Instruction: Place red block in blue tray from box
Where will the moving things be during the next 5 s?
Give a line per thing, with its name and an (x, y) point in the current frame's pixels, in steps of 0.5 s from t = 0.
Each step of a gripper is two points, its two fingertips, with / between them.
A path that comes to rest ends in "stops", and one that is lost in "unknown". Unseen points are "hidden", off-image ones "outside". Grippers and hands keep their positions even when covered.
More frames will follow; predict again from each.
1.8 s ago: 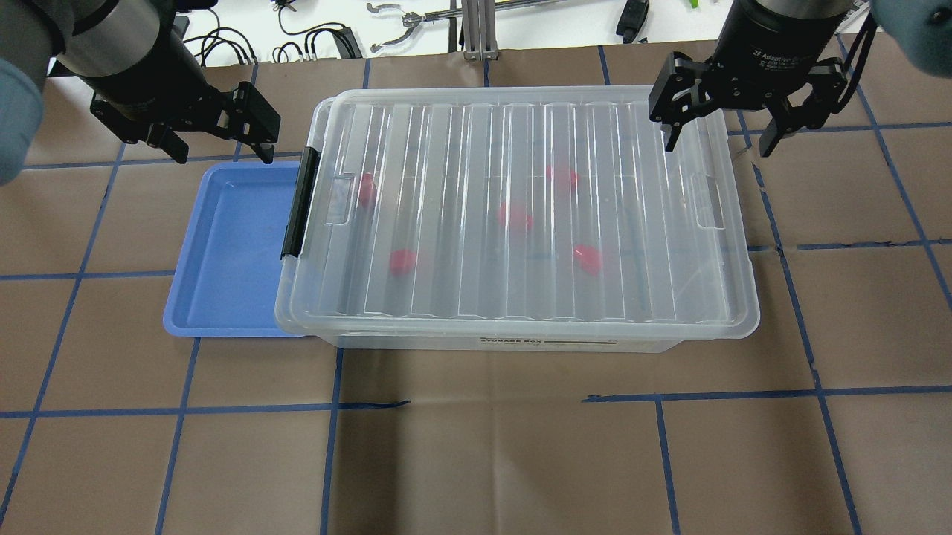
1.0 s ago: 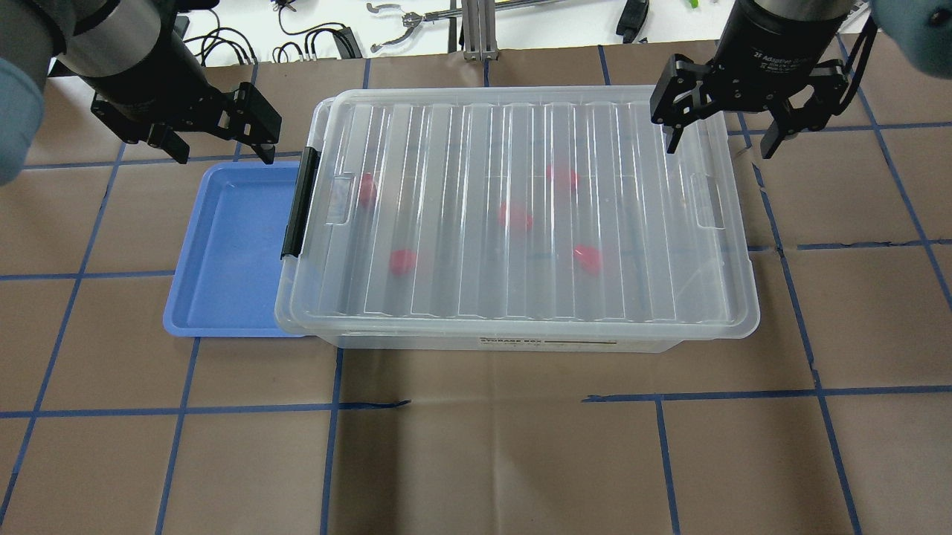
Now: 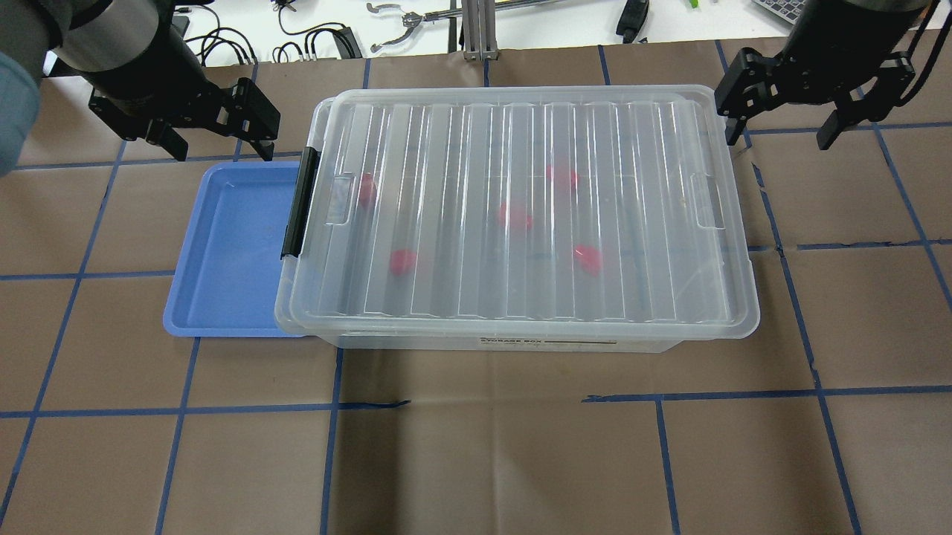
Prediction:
clear plastic box lid: (522, 208) (522, 208) (522, 208) (525, 208) (535, 208) (556, 208) (591, 208) (617, 207) (642, 207) (667, 207) (679, 208)
robot's left gripper: (188, 154)/(267, 154) (191, 154)/(270, 154) (192, 158)/(271, 158) (190, 160)/(269, 159) (190, 158)/(268, 157) (192, 160)/(270, 159) (194, 161)/(272, 161) (209, 164)/(285, 163) (231, 168)/(301, 172) (249, 178)/(306, 200) (290, 195)/(333, 231)
robot's right gripper: (739, 143)/(821, 146) (723, 174)/(796, 175) (729, 208)/(796, 208) (729, 218)/(795, 219) (737, 221)/(802, 217) (765, 221)/(831, 216) (794, 222)/(861, 217) (823, 222)/(891, 218) (850, 221)/(919, 216) (881, 223)/outside (898, 224)/outside

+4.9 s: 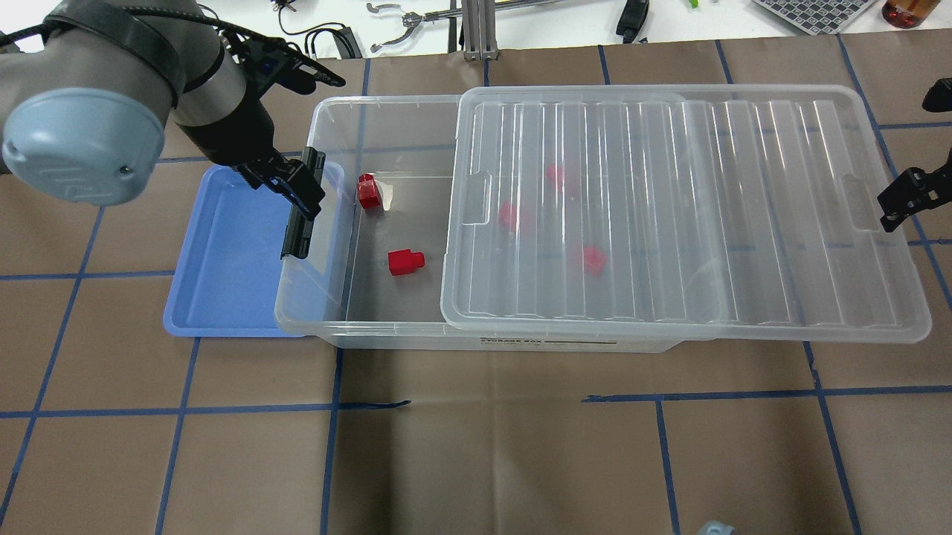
red block: (405, 262) (405, 262) (405, 262) (405, 262) (405, 262) (398, 244) (387, 217) (369, 184) (301, 173) (240, 182) (242, 212)
robot's left gripper: (277, 191)/(323, 224) (326, 192)/(351, 238) (372, 200)/(377, 249) (396, 225)/(396, 270) (398, 244)/(401, 285) (397, 250)/(399, 274) (390, 226)/(392, 244) (360, 181)/(362, 200) (285, 150)/(287, 170) (230, 174)/(228, 194) (233, 206)/(230, 223)
robot's right gripper: (895, 225)/outside (910, 211)/outside (909, 165)/outside (848, 128)/(940, 128) (767, 128)/(859, 130) (685, 143)/(775, 145) (677, 153)/(766, 151) (668, 152)/(756, 152) (684, 147)/(772, 148) (800, 130)/(887, 135) (926, 153)/outside

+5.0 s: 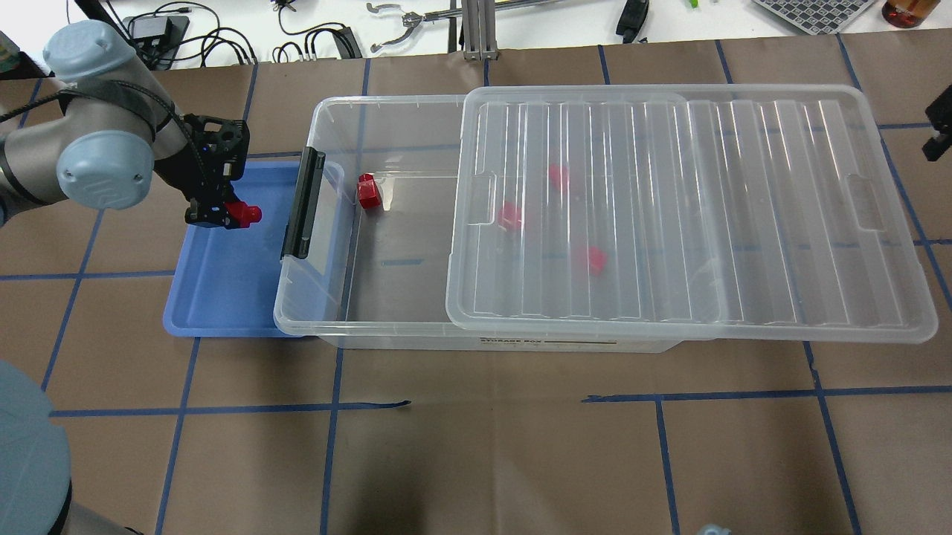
clear plastic box lid: (684, 208) (684, 208) (684, 208) (682, 208) (680, 208) (677, 208) (662, 207) (642, 207) (623, 207) (605, 207) (589, 207)
red block: (242, 214) (242, 226) (247, 232) stops
robot's left gripper: (234, 207)/(231, 225) (236, 220)/(233, 236) (238, 214)/(234, 242) (222, 194)/(221, 231) (217, 169)/(230, 209) (220, 166)/(253, 203) (208, 171)/(266, 194) (200, 174)/(275, 178) (192, 167)/(273, 167) (195, 175)/(277, 168) (195, 181)/(278, 174)
robot's right gripper: (933, 156)/outside outside (933, 215)/outside (923, 227)/outside (913, 234)/outside (905, 234)/outside (886, 234)/outside (870, 231)/(942, 238) (849, 231)/(918, 238) (832, 234)/(900, 241) (816, 235)/(883, 241)

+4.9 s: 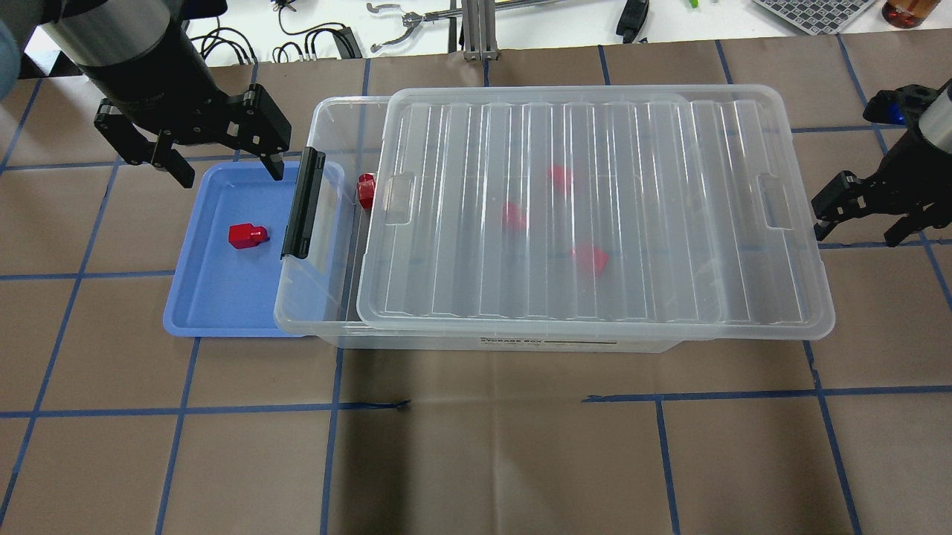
clear plastic box lid: (592, 207) (580, 207) (568, 208) (549, 207) (539, 207) (525, 208) stops
robot's right gripper: (819, 234)/(887, 240) (804, 239)/(870, 245) (791, 238)/(855, 245) (772, 236)/(835, 244) (759, 236)/(821, 243) (748, 237)/(809, 244) (745, 233)/(807, 239) (751, 201)/(819, 207) (725, 153)/(805, 162) (680, 145)/(767, 153) (679, 148)/(770, 156)

